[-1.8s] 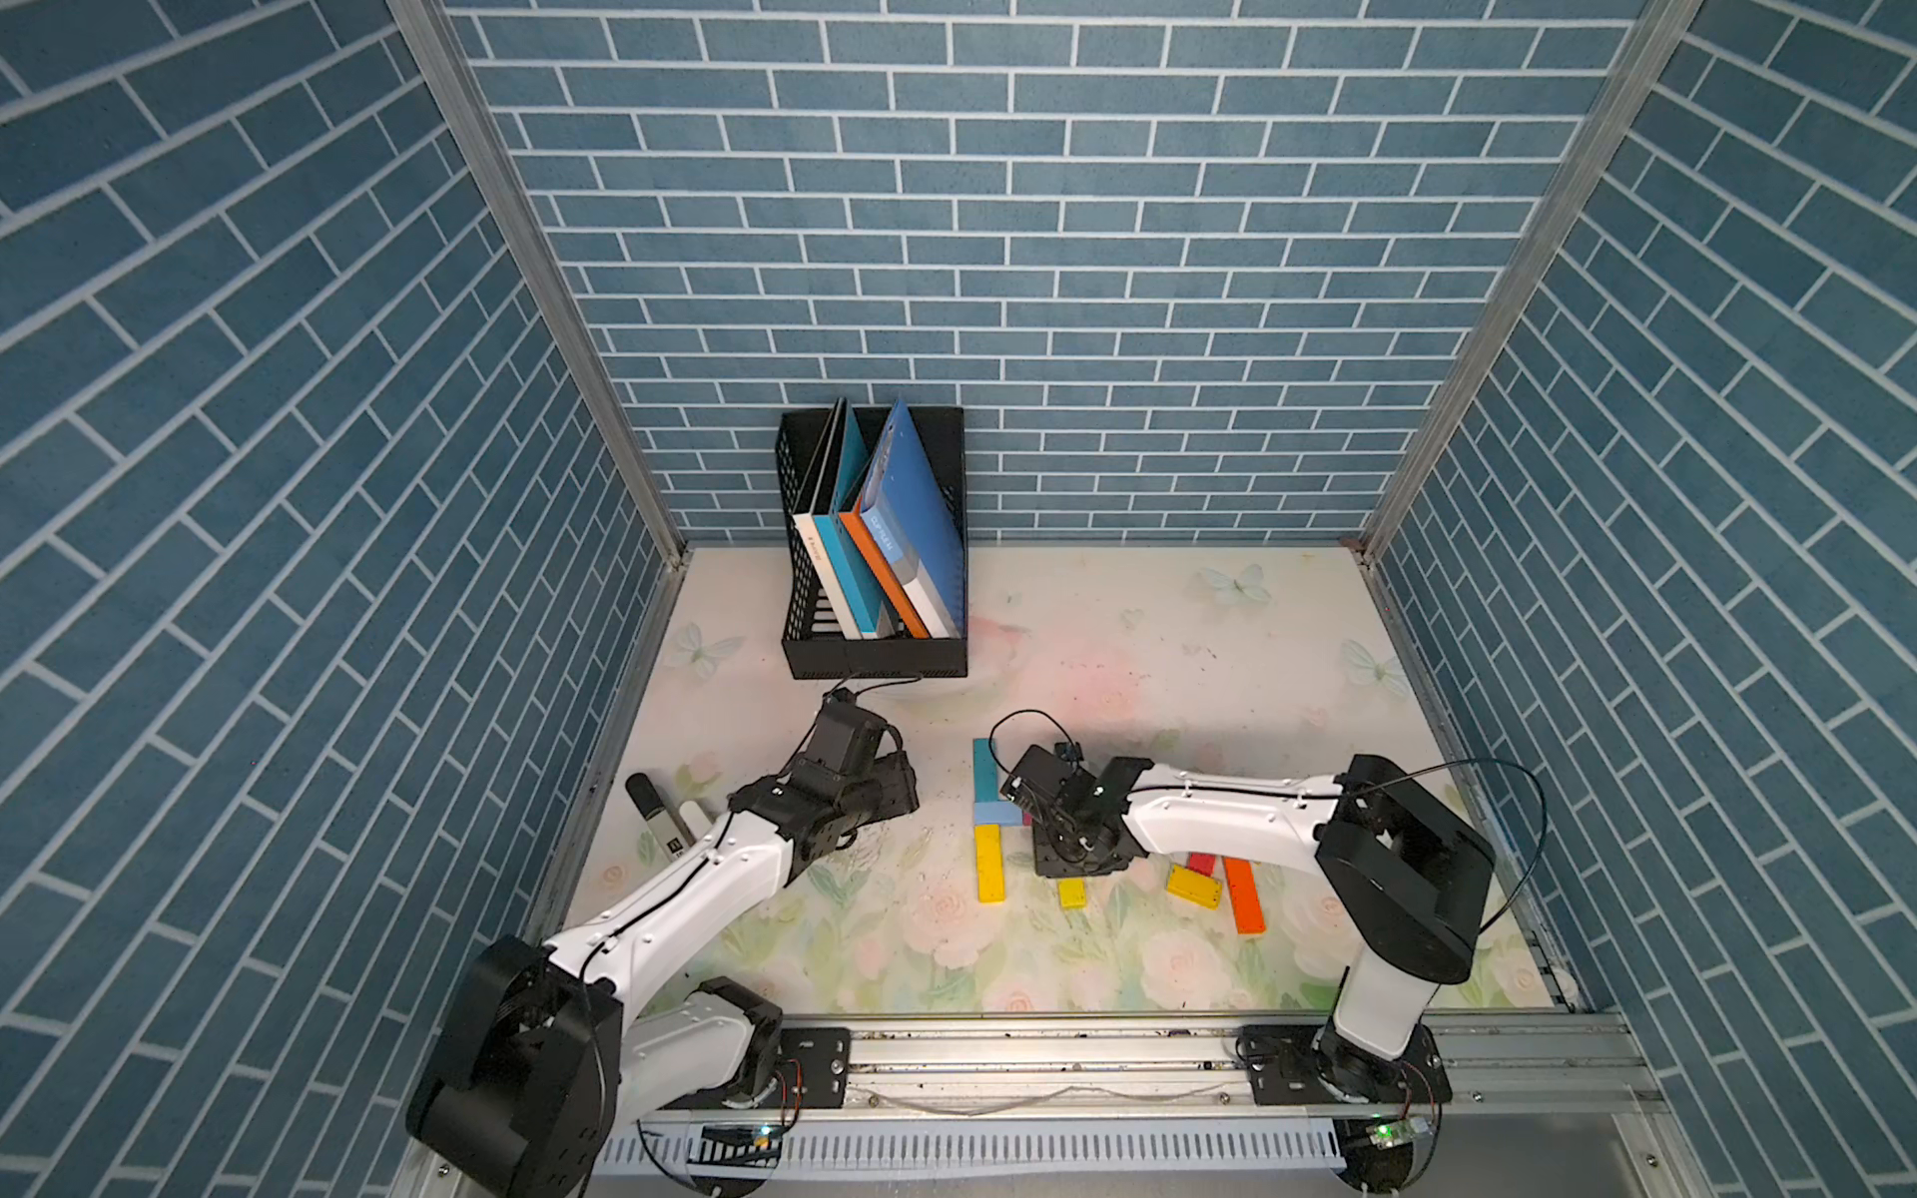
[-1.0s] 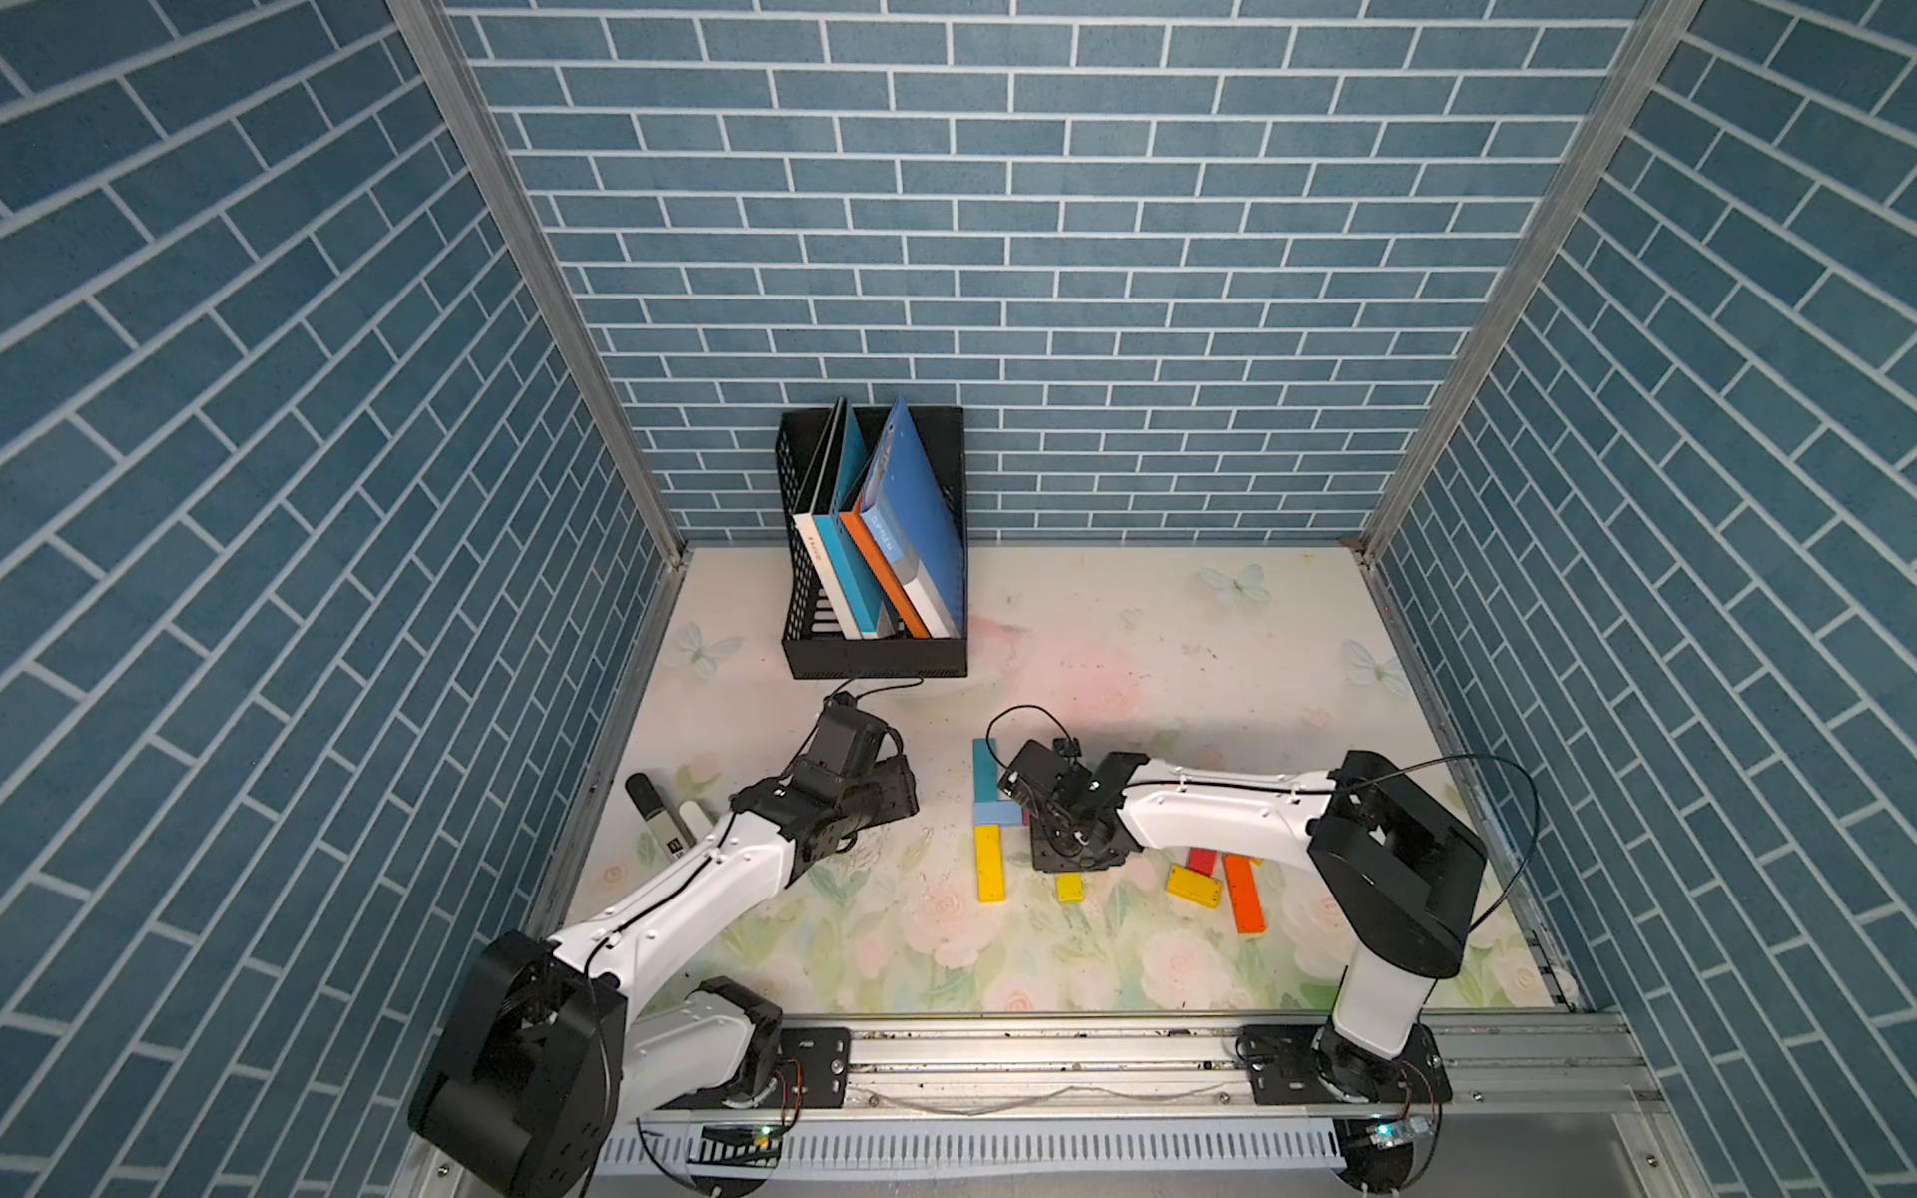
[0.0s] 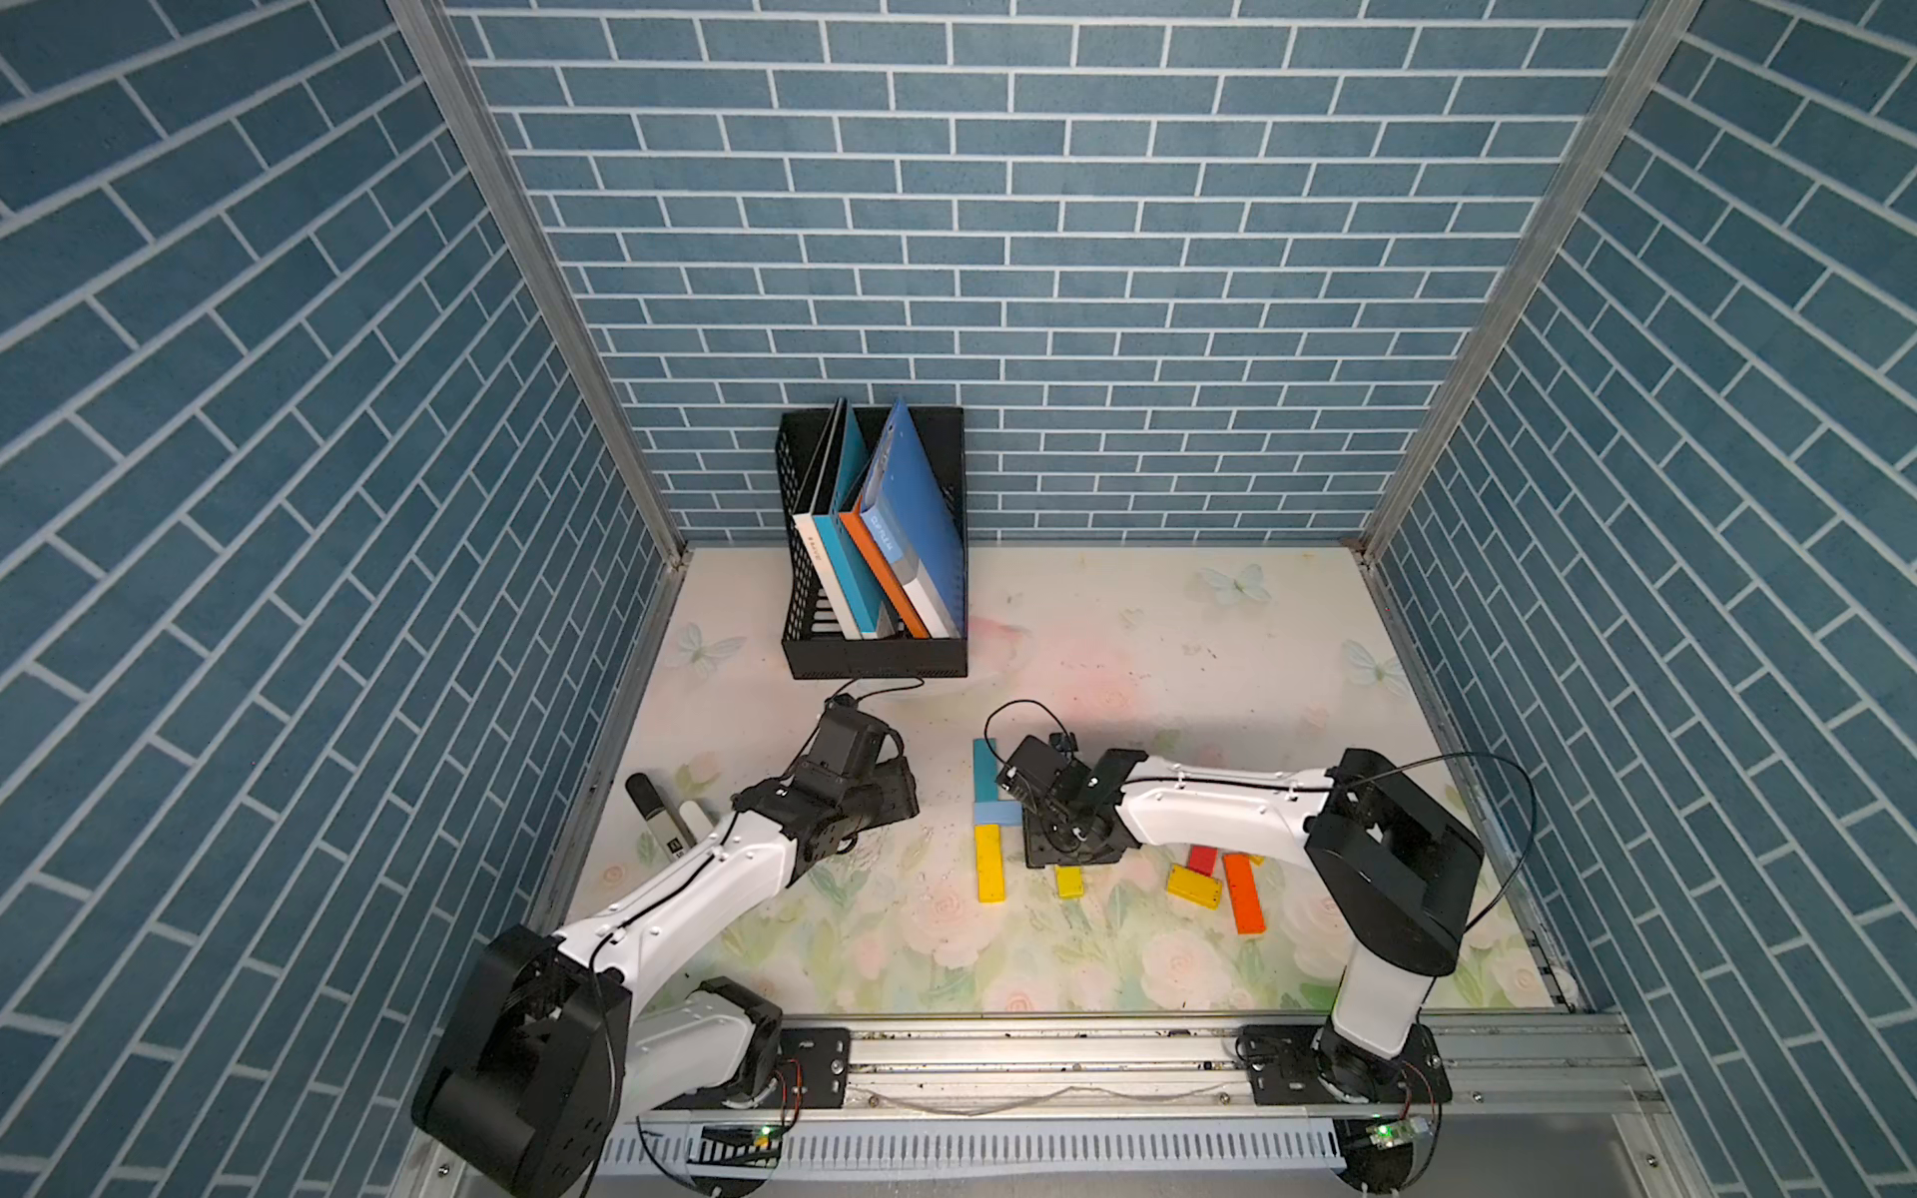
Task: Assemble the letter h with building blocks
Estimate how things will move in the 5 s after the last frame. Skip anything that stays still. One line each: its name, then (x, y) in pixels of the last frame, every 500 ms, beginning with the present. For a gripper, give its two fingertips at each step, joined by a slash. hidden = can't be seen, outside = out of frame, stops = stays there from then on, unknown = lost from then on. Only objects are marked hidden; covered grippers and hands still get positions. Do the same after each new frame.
long light orange block: hidden hidden hidden hidden (1183, 809) hidden hidden hidden (1145, 767) (1113, 770) (1106, 770)
robot's right gripper: (1036, 845)/(1081, 842) (1047, 853)/(1079, 851) (1046, 852)/(1077, 850) (1048, 807)/(1093, 809) (1083, 770)/(1125, 775) (1153, 804)/(1197, 821) (1161, 800)/(1198, 828) (1151, 780)/(1182, 804) (1127, 764)/(1145, 769) (1096, 771)/(1115, 772) (1085, 774)/(1120, 775)

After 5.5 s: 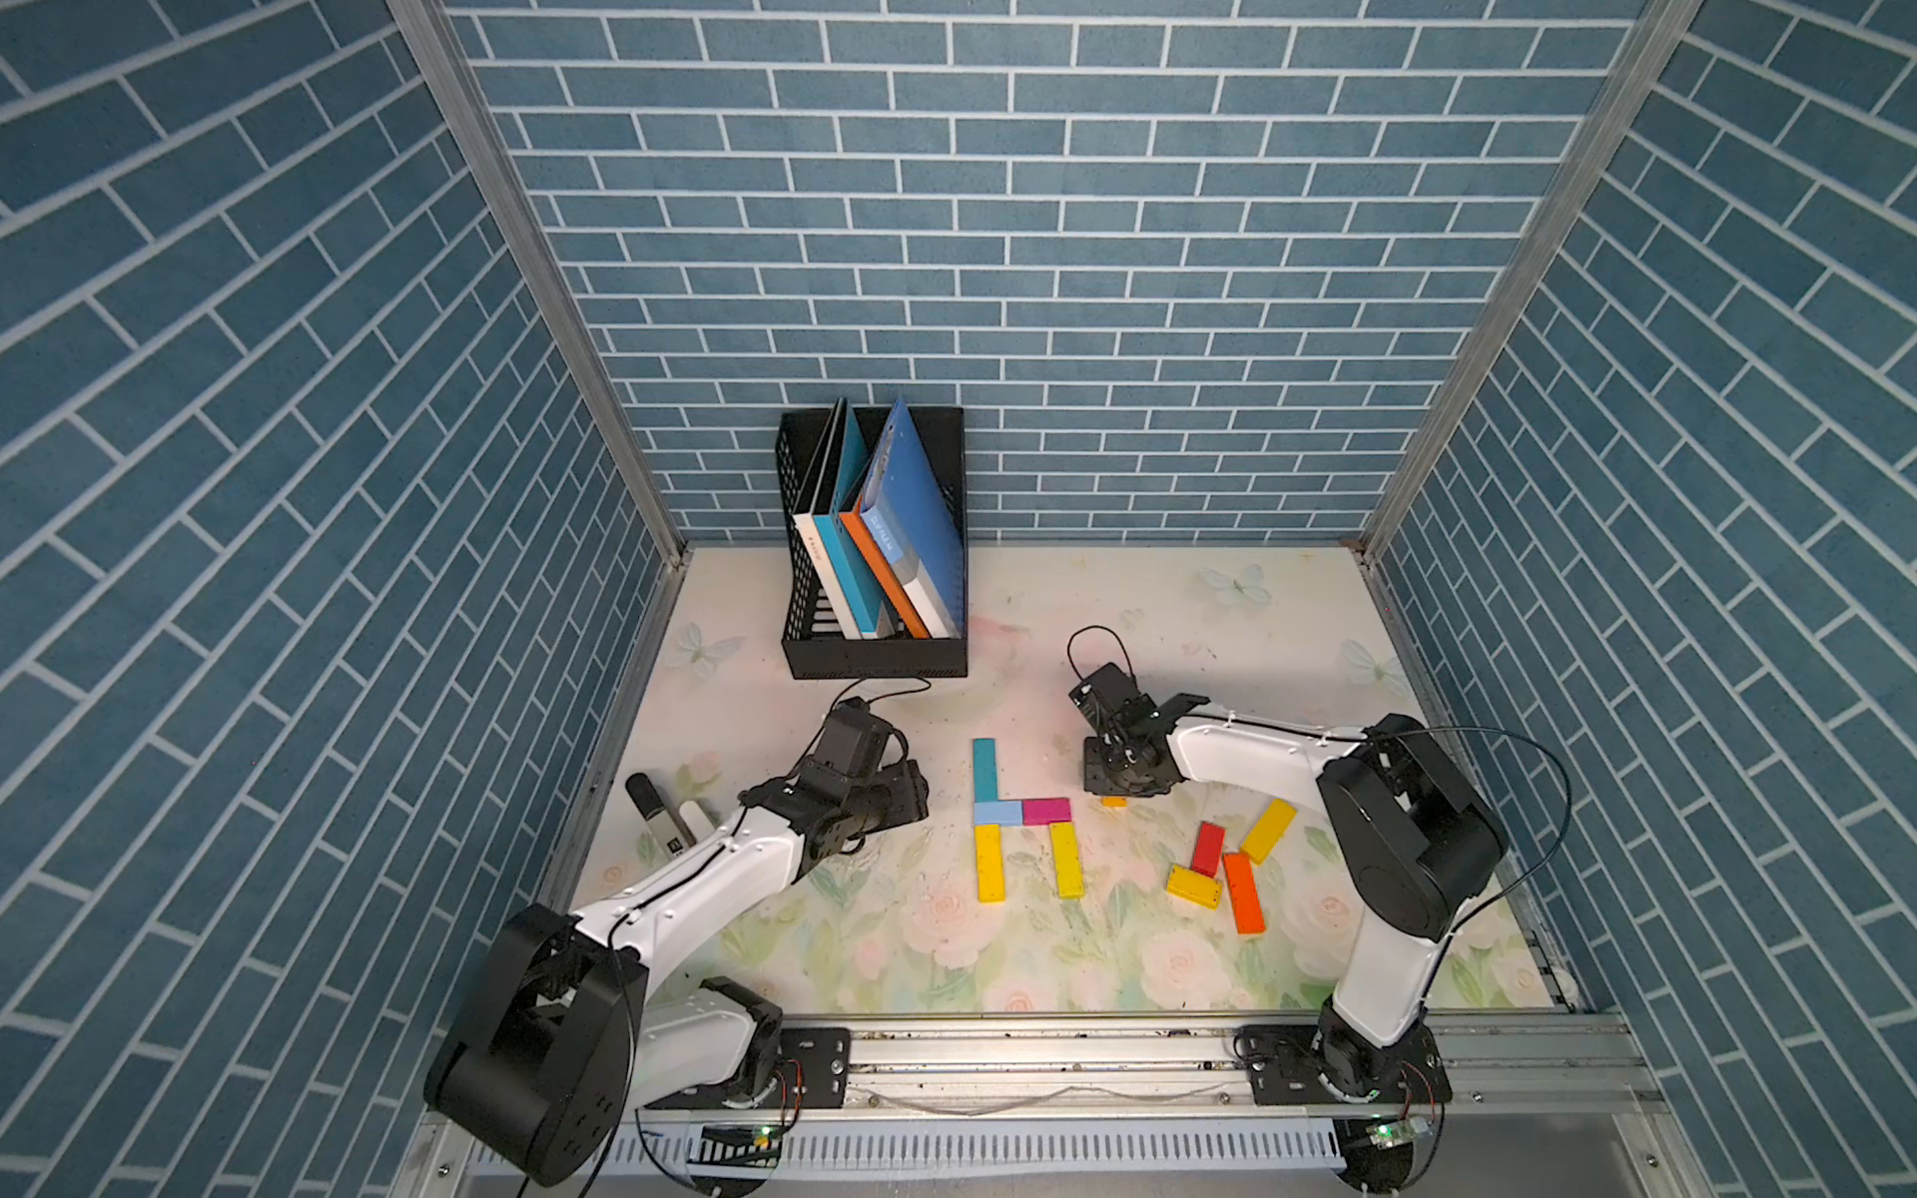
robot's right gripper: (1098, 778)/(1119, 779) (1096, 778)/(1120, 779) (1105, 760)/(1155, 764) (1186, 844)/(1229, 855) (1166, 841)/(1186, 844) (1156, 864)/(1195, 868) (1164, 836)/(1227, 856) (1153, 833)/(1212, 859) (1138, 842)/(1181, 849) (1116, 844)/(1170, 843) (1111, 832)/(1153, 832)

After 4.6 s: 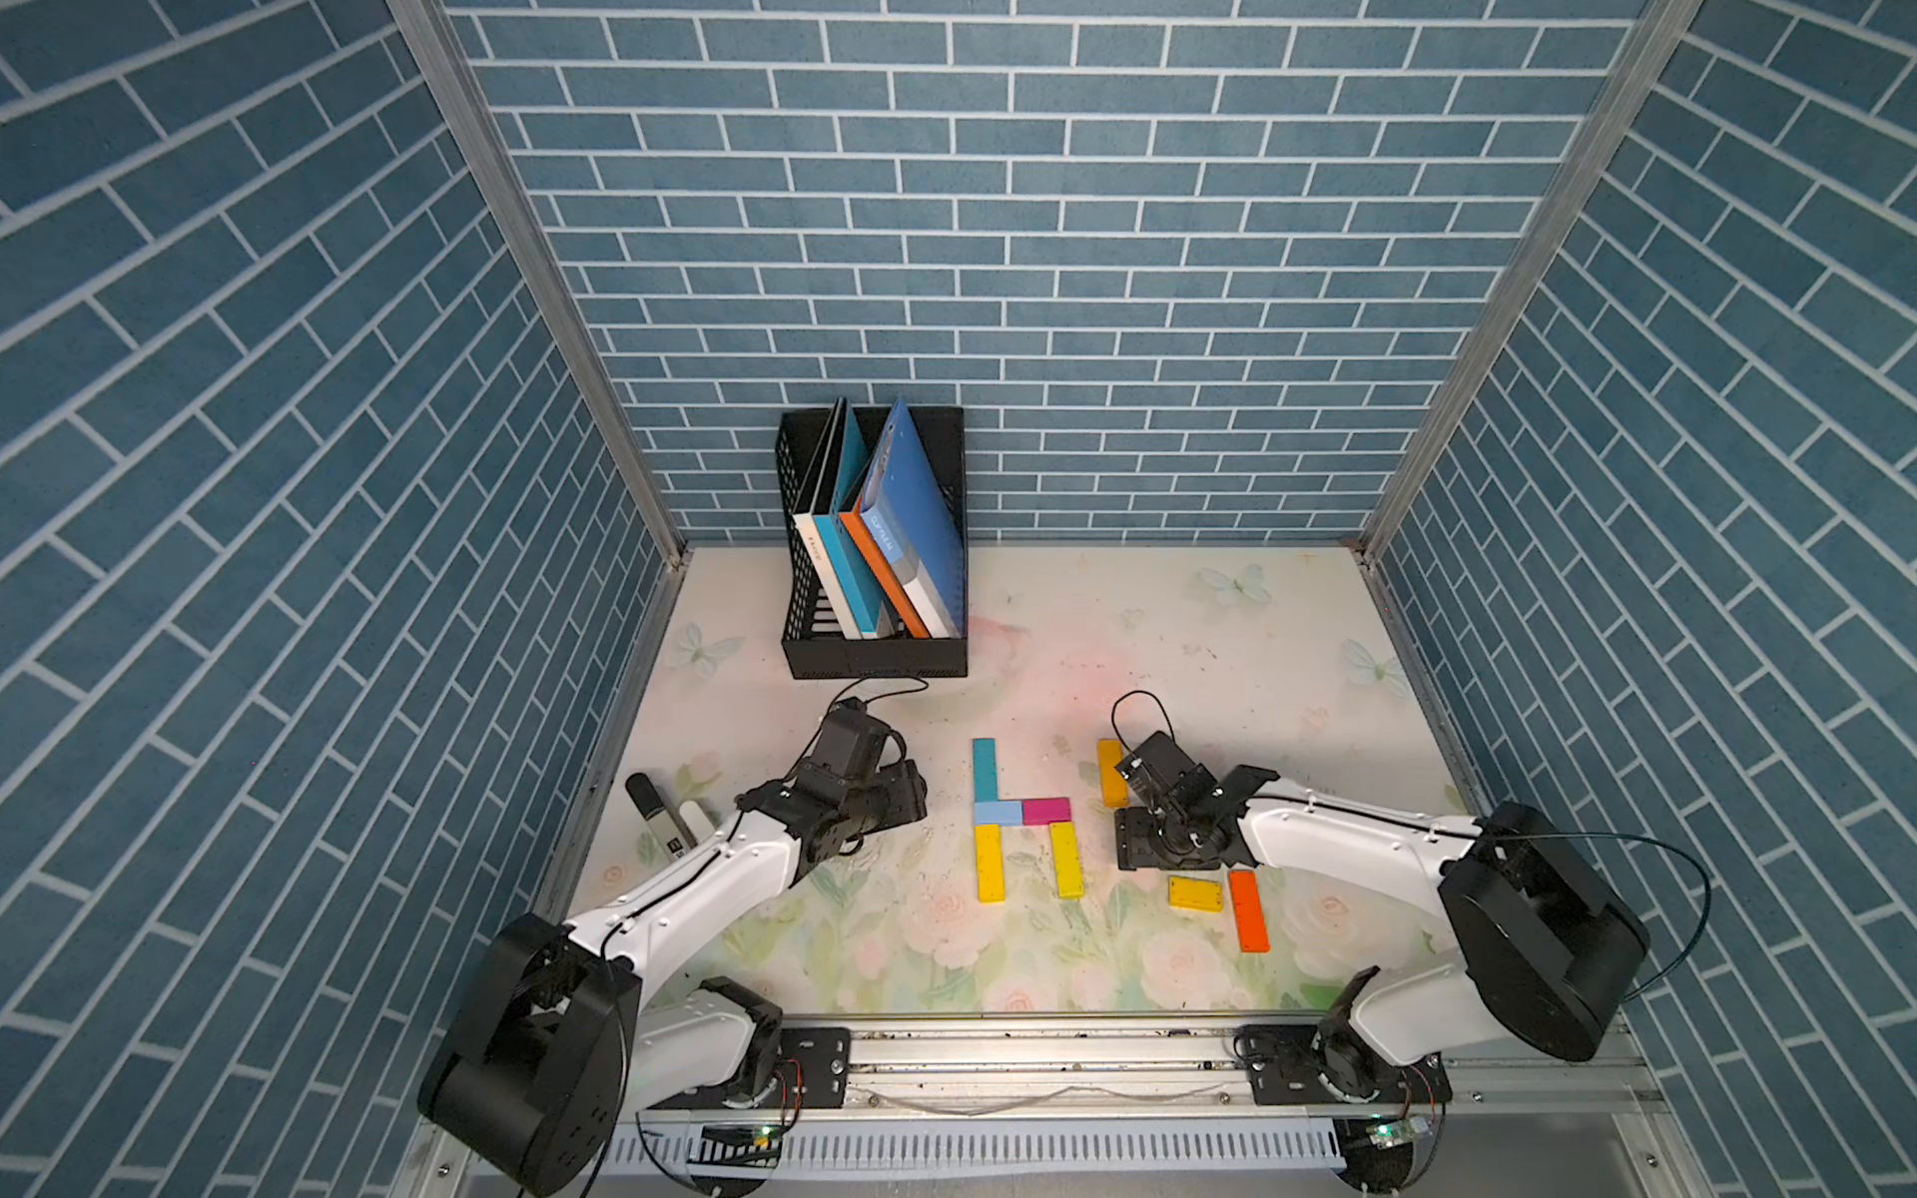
robot's right gripper: (1119, 848)/(1170, 848) (1109, 827)/(1151, 828) (1105, 823)/(1150, 823) (1097, 818)/(1149, 817) (1102, 816)/(1145, 817) (1101, 816)/(1149, 819) (1096, 817)/(1157, 819) (1128, 834)/(1198, 843) (1157, 897)/(1222, 909) (1179, 846)/(1223, 855) (1172, 822)/(1215, 825)

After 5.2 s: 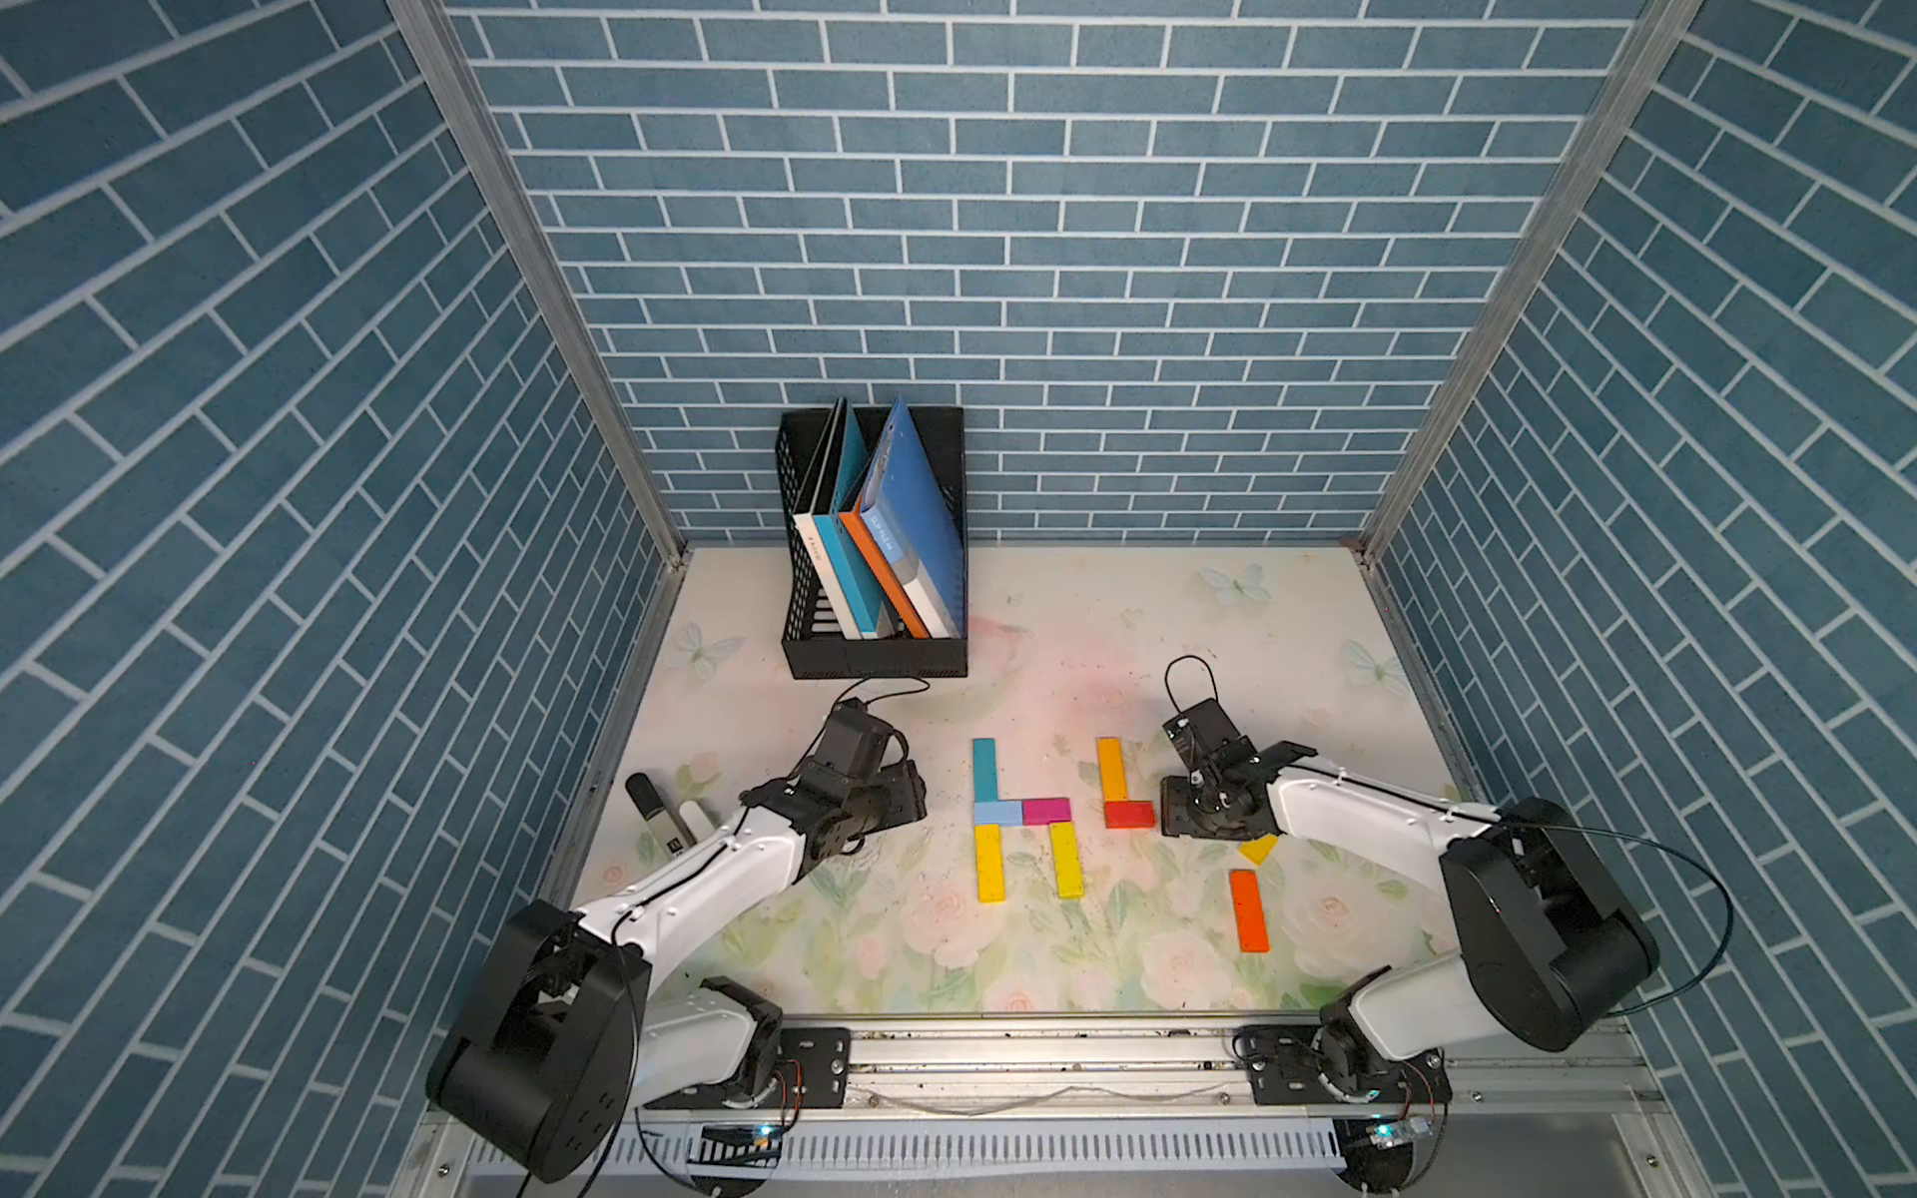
robot's right gripper: (1167, 816)/(1209, 818) (1167, 786)/(1227, 794) (1174, 785)/(1223, 802) (1166, 786)/(1201, 799) (1165, 789)/(1210, 809) (1158, 790)/(1200, 808) (1157, 792)/(1198, 811) (1156, 792)/(1198, 810) (1155, 789)/(1196, 808) (1190, 775)/(1237, 797) (1253, 819)/(1278, 835)

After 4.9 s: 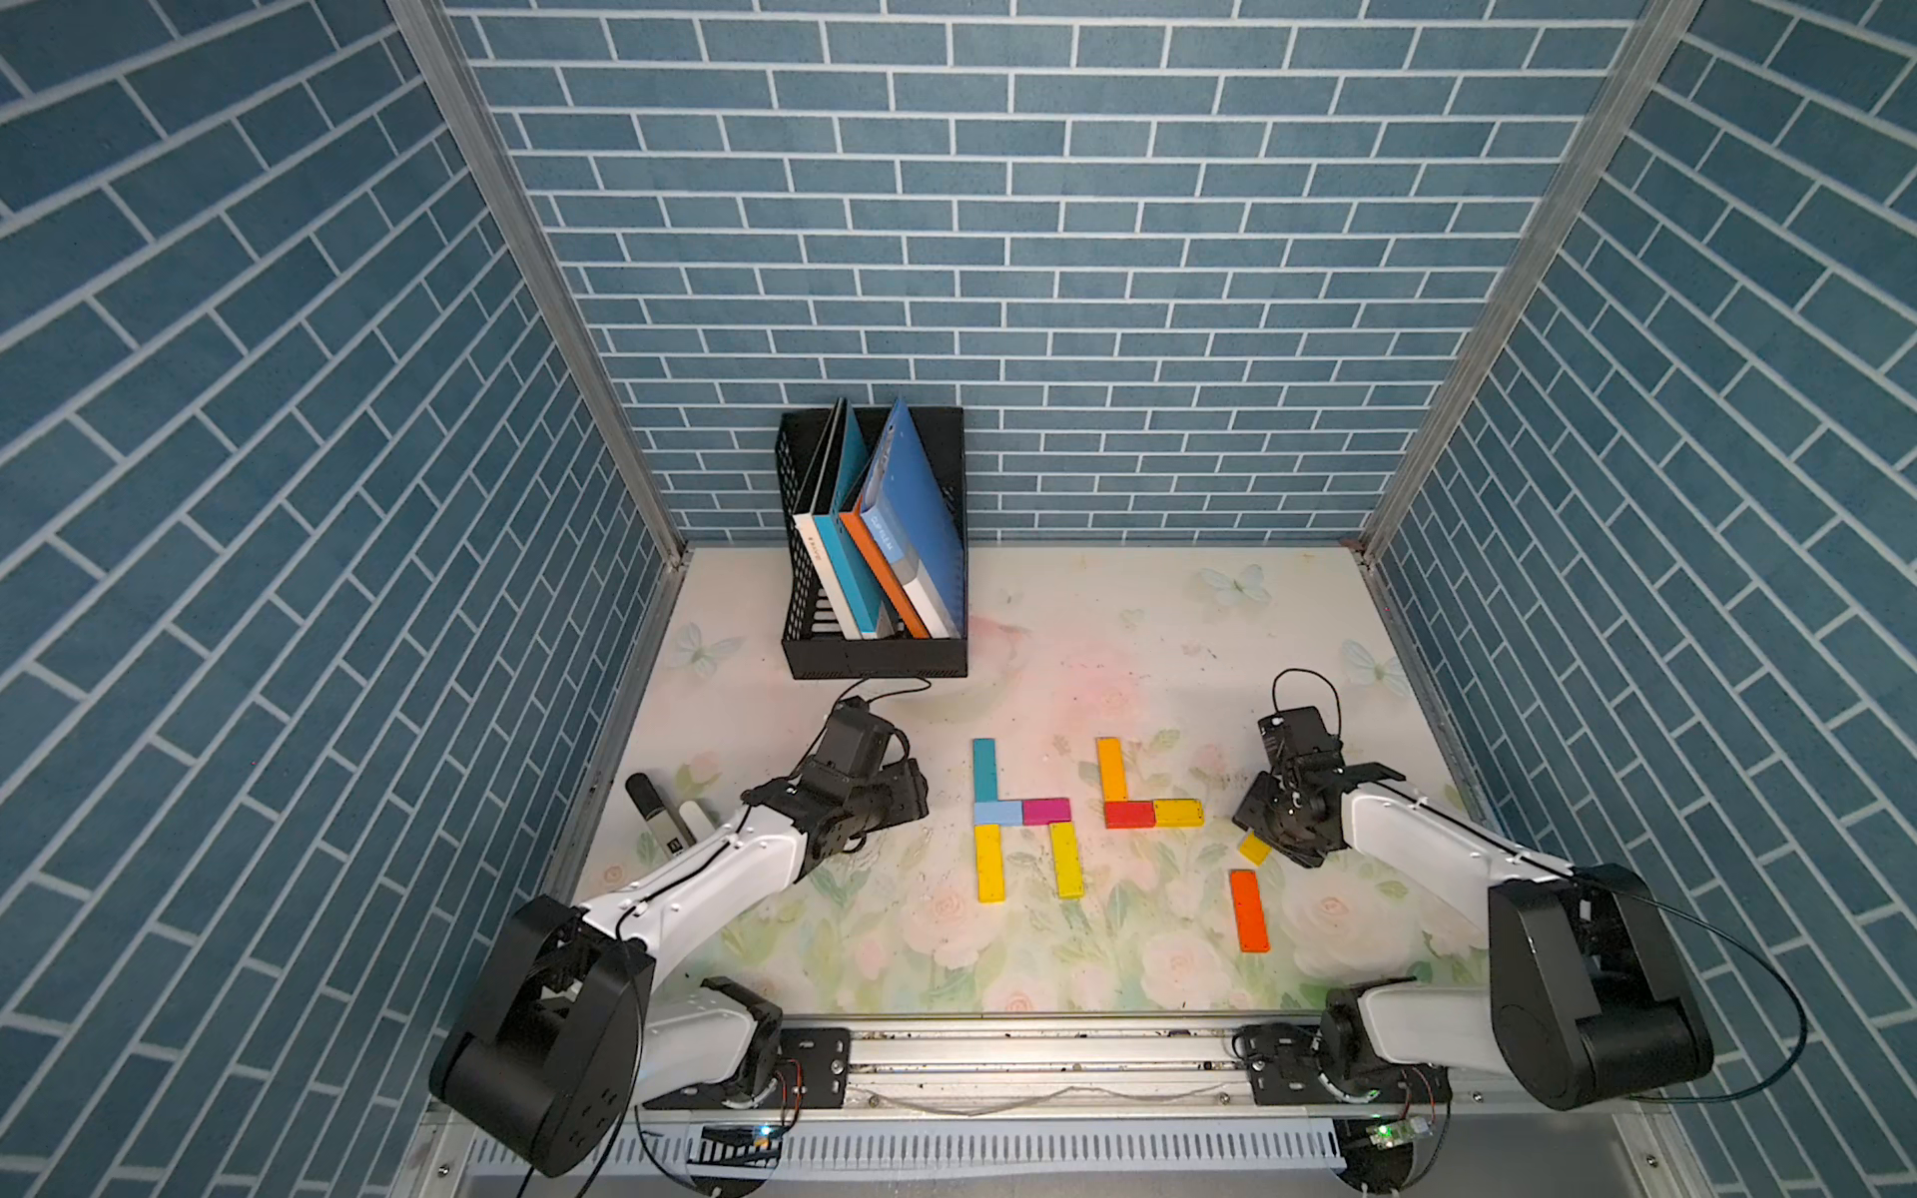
long amber yellow block: (1267, 830) (1216, 812) (1184, 820) (1165, 844) (1146, 868) (1135, 874) stops
robot's right gripper: (1248, 817)/(1283, 840) (1255, 802)/(1275, 812) (1117, 878)/(1139, 877) (1111, 900)/(1141, 899) (1109, 870)/(1150, 870) (1124, 876)/(1145, 877) (1114, 869)/(1135, 869) stops

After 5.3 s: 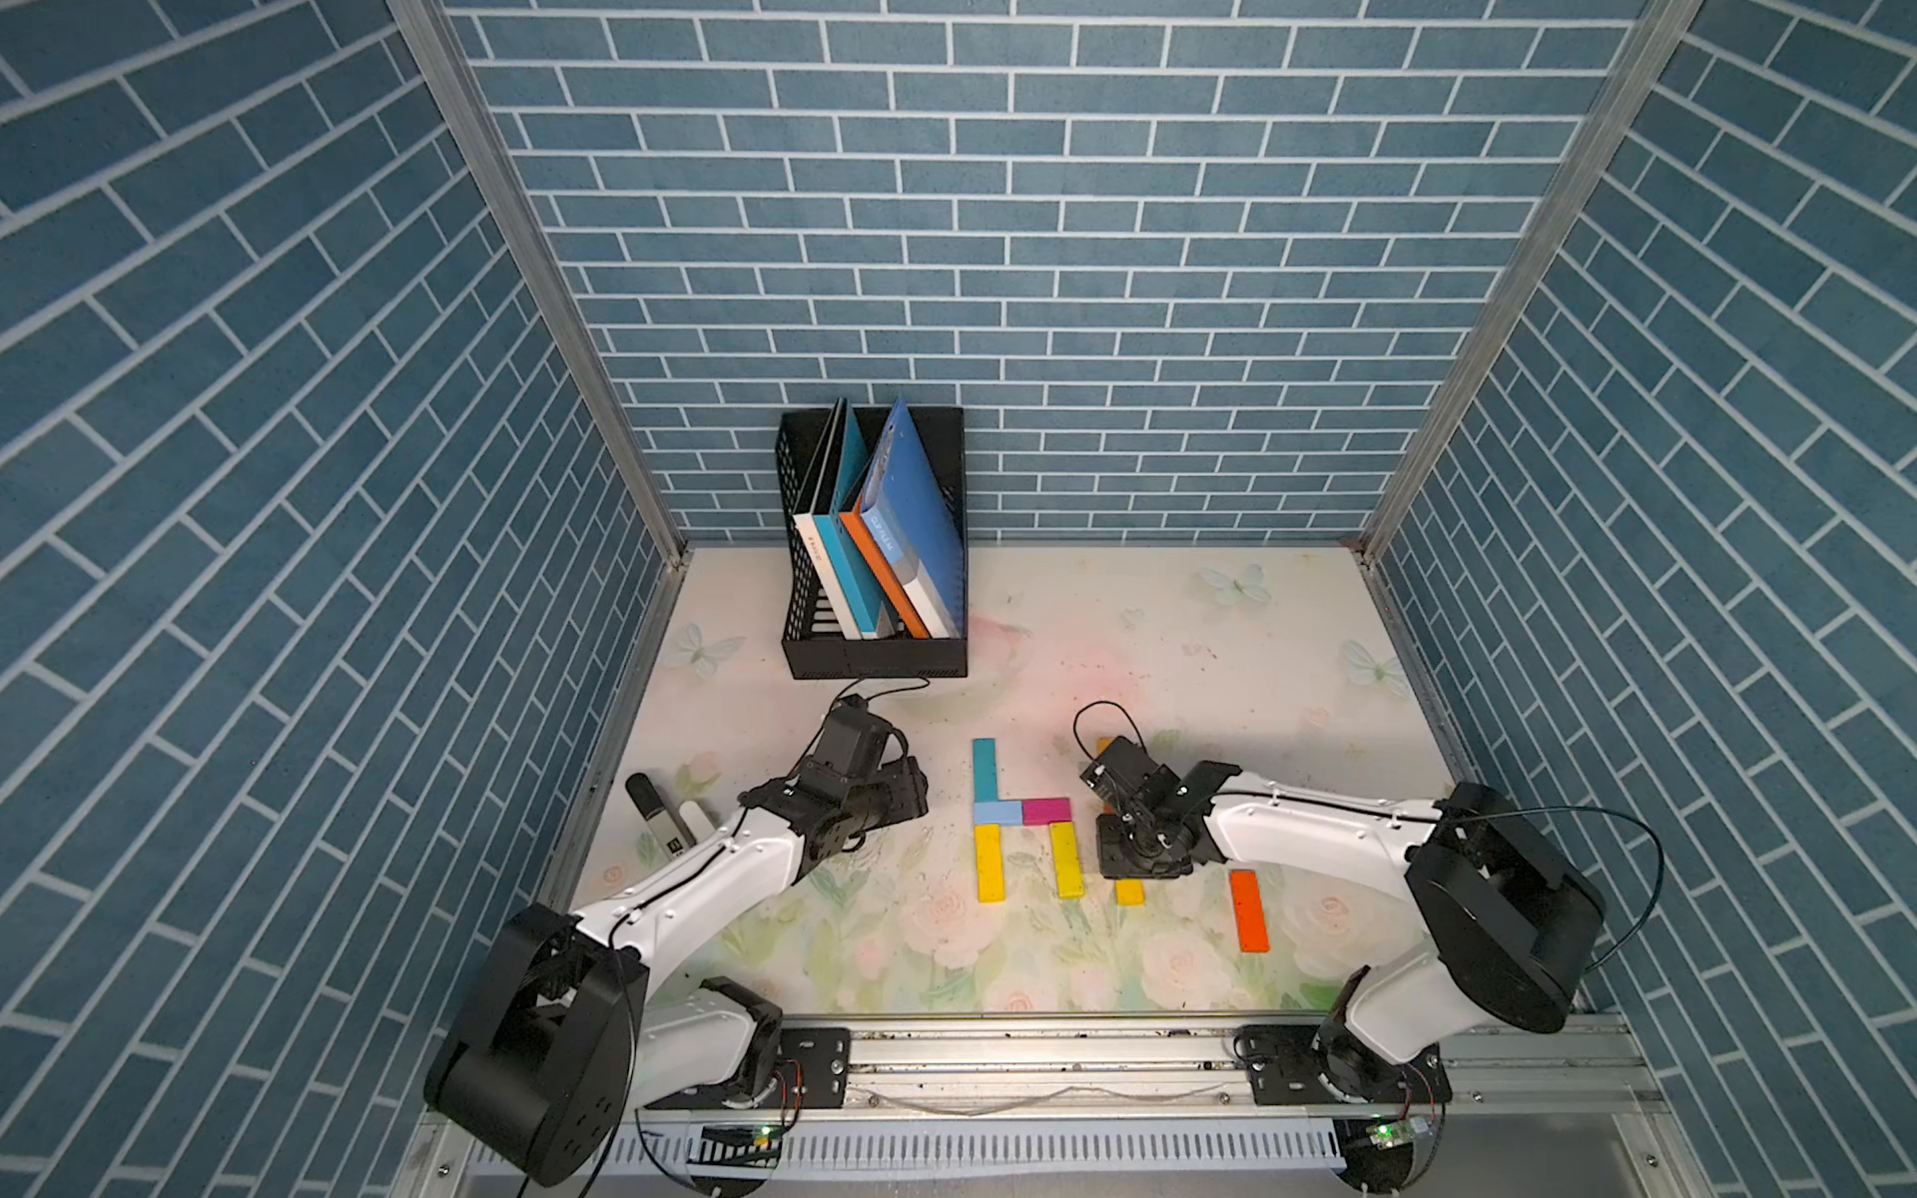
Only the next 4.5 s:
long red-orange block: (1249, 910) (1249, 910) (1246, 907) (1226, 890) (1203, 869) stops
robot's right gripper: (1105, 860)/(1134, 860) (1115, 815)/(1167, 819) (1217, 894)/(1272, 909) (1208, 883)/(1229, 887) (1185, 869)/(1212, 870) (1185, 866)/(1207, 865) (1178, 863)/(1212, 862) stops

